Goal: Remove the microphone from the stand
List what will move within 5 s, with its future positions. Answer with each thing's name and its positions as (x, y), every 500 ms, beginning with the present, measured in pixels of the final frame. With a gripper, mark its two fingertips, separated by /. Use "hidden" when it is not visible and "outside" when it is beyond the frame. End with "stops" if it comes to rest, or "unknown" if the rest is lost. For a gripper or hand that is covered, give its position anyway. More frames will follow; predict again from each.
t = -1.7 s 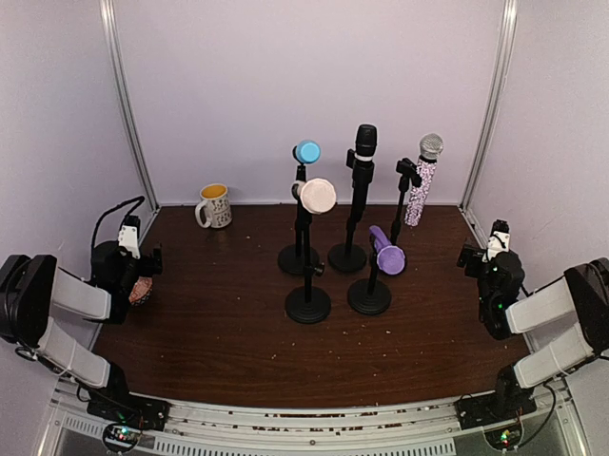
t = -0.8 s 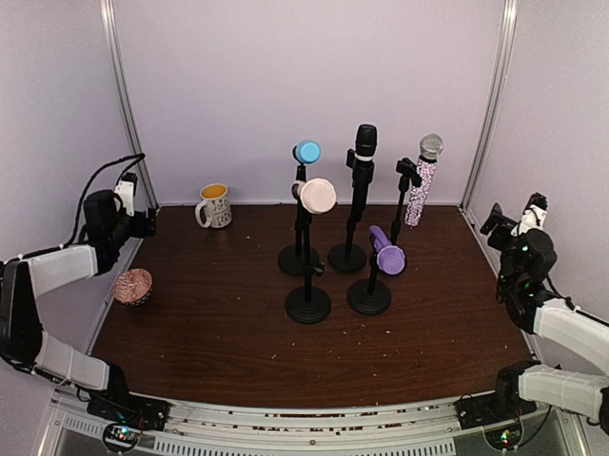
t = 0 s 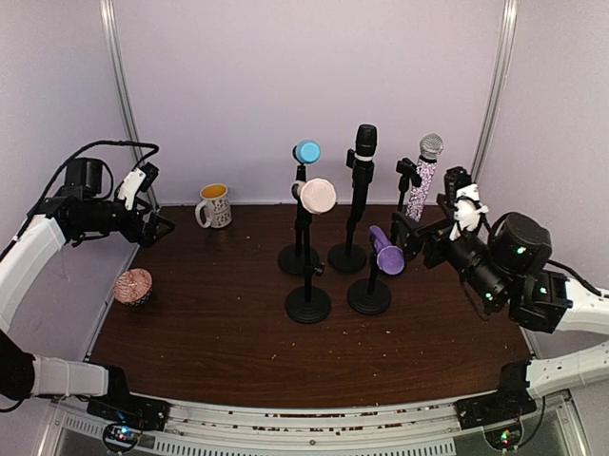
pale pink microphone: (314, 195) (314, 195) hidden hidden hidden hidden hidden hidden hidden (211, 183) (215, 198)
black telescopic microphone stand: (307, 266) (307, 266) (300, 276) (289, 294) (277, 311) (238, 298) (220, 290) (218, 292) (218, 292) (217, 288) (216, 282)
robot's left gripper: (151, 208)/(174, 227) (159, 215)/(176, 236) (157, 217)/(174, 239) (160, 218)/(176, 242) (172, 221)/(189, 240) (188, 239)/(197, 251) (211, 241)/(214, 253) (217, 242)/(218, 246) (219, 240)/(219, 242) (212, 232)/(214, 234) (212, 229)/(214, 232)
robot's right gripper: (394, 215)/(437, 198) (310, 229)/(359, 197) (285, 199)/(325, 179) (292, 191)/(321, 177) (239, 176)/(271, 160) (190, 167)/(221, 150) (180, 147)/(213, 132) (176, 141)/(209, 127) (177, 146)/(210, 132) (179, 179)/(209, 160) (188, 203)/(217, 181)

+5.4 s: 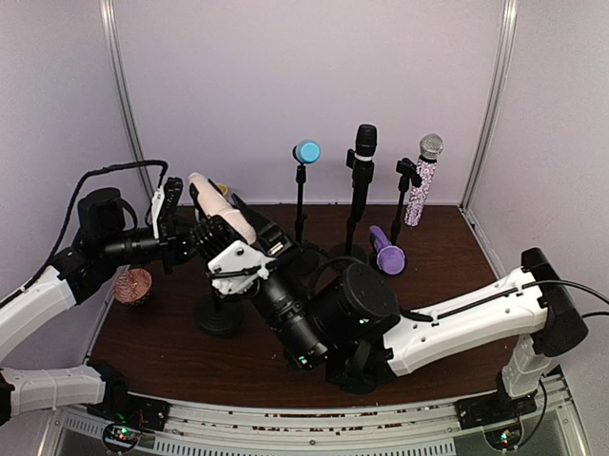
pale pink microphone: (225, 210) (238, 217) (251, 224) (256, 237) (247, 260) (243, 276) (233, 272) (232, 276) (231, 281) stops
black telescopic microphone stand: (214, 277) (204, 282) (195, 287) (191, 290) (197, 292) stops
robot's left gripper: (213, 230)/(215, 233) (194, 230)/(197, 231) (189, 237)/(191, 239) (189, 250)/(190, 253) (197, 252)/(198, 255) stops
robot's right gripper: (202, 221)/(231, 198) (293, 109)/(345, 96) (262, 205)/(296, 191) (238, 245)/(263, 237) (239, 251)/(259, 249) (245, 261)/(262, 267) (240, 256)/(255, 267) (244, 257)/(263, 273) (238, 259)/(262, 278) (243, 273)/(275, 287) (264, 289)/(296, 293)

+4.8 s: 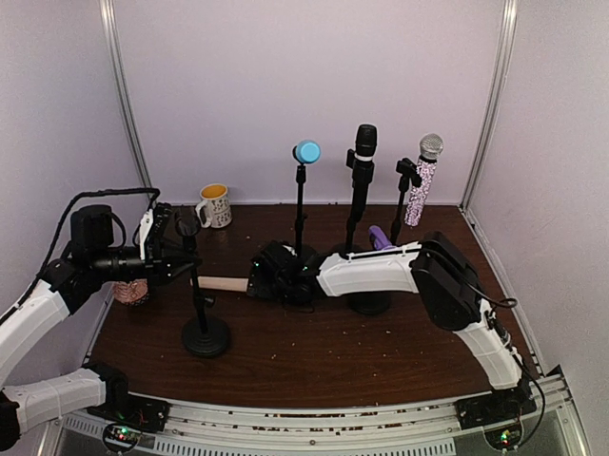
pale pink microphone: (232, 285) (232, 286) (228, 285) (225, 285) (228, 268) (228, 248) (227, 233) (222, 227) stops
black telescopic microphone stand: (198, 293) (198, 293) (202, 282) (208, 266) (213, 260) (210, 263) (206, 288) (205, 292) (205, 293) (211, 289) (226, 280)
purple microphone: (386, 252) (386, 252) (386, 252) (393, 248) (405, 260) stops
short black microphone stand: (371, 280) (371, 280) (371, 280) (372, 283) (376, 297) stops
robot's left gripper: (199, 255)/(200, 259) (199, 255)/(200, 259) (198, 254)/(199, 258) (209, 225)/(210, 228) (216, 219)/(218, 221) (207, 220)/(208, 223) (203, 249)/(208, 263) (175, 251)/(187, 280) (161, 254)/(176, 275) (161, 254)/(177, 272) (158, 248)/(175, 266)
robot's right gripper: (254, 283)/(289, 290) (257, 282)/(279, 285) (232, 255)/(252, 258) (272, 243)/(296, 247) (285, 281)/(310, 279) (227, 273)/(251, 268) (210, 308)/(227, 304) (204, 299)/(219, 298) (209, 299)/(217, 299) (217, 298)/(219, 298) (236, 287)/(240, 285)

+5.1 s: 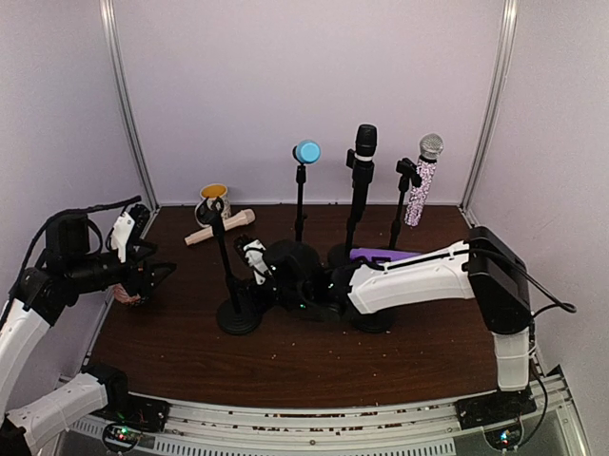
black telescopic microphone stand: (229, 277) (239, 276) (239, 276) (239, 276) (239, 276) (239, 276) (241, 276) (247, 276) (249, 281) (251, 297) (251, 297)
robot's right gripper: (239, 287)/(243, 284) (249, 289)/(257, 280) (246, 297)/(273, 275) (234, 288)/(252, 295) (235, 274)/(241, 291) (240, 278)/(243, 287) (242, 282)/(243, 285) (247, 285)/(251, 286) (256, 300)/(274, 293) (265, 290)/(293, 278) (245, 288)/(277, 269)

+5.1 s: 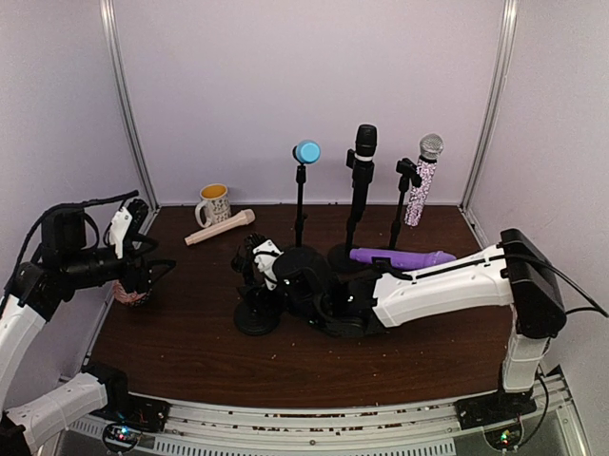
black telescopic microphone stand: (251, 297) (251, 297) (251, 297) (261, 261) (270, 225) (288, 190) (385, 177) (465, 179) (491, 199) (464, 225) (449, 226)
robot's left gripper: (158, 243)/(174, 262) (158, 242)/(174, 261) (157, 243)/(173, 262) (155, 239)/(171, 259) (155, 239)/(171, 259) (155, 232)/(172, 250) (153, 229)/(170, 248) (153, 230)/(169, 249) (156, 229)/(171, 249) (160, 230)/(174, 248) (165, 226)/(179, 243)
robot's right gripper: (241, 288)/(271, 267) (244, 284)/(265, 268) (236, 277)/(258, 260) (241, 269)/(246, 265) (240, 267)/(248, 259) (292, 126)/(306, 121) (412, 104)/(425, 103) (500, 112)/(512, 114) (514, 135)/(526, 137) (468, 173)/(477, 173) (458, 174)/(467, 175)

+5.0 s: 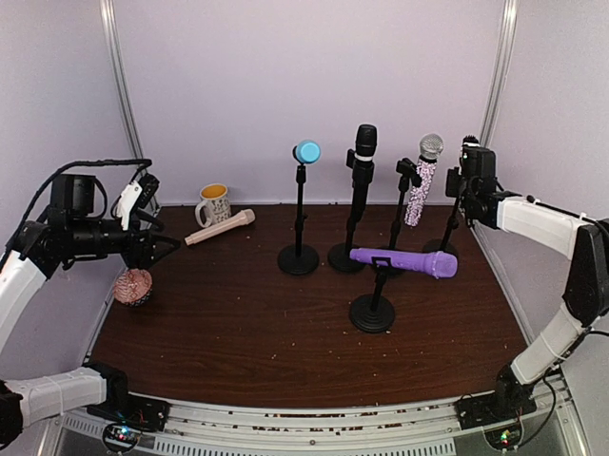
purple microphone: (405, 260) (405, 260) (405, 260) (405, 260) (405, 260) (405, 260) (406, 260) (404, 261) (361, 257) (299, 238) (292, 236)
short black microphone stand: (376, 297) (376, 297) (376, 297) (376, 297) (376, 297) (376, 297) (376, 297) (375, 298) (338, 298) (282, 275) (279, 272)
robot's left gripper: (165, 226)/(179, 243) (165, 225)/(179, 243) (163, 228)/(177, 245) (168, 234)/(183, 249) (169, 233)/(183, 249) (166, 241)/(180, 260) (166, 244)/(180, 263) (166, 244)/(180, 263) (166, 243)/(179, 263) (165, 243)/(179, 263) (162, 244)/(180, 268)
robot's right gripper: (459, 175)/(467, 175) (444, 169)/(476, 174) (463, 148)/(493, 157) (444, 173)/(476, 183) (455, 205)/(486, 213) (414, 254)/(445, 249) (415, 265)/(436, 260) (416, 265)/(431, 261) (373, 259)/(391, 253) (294, 240)/(315, 233) (288, 240)/(311, 233)

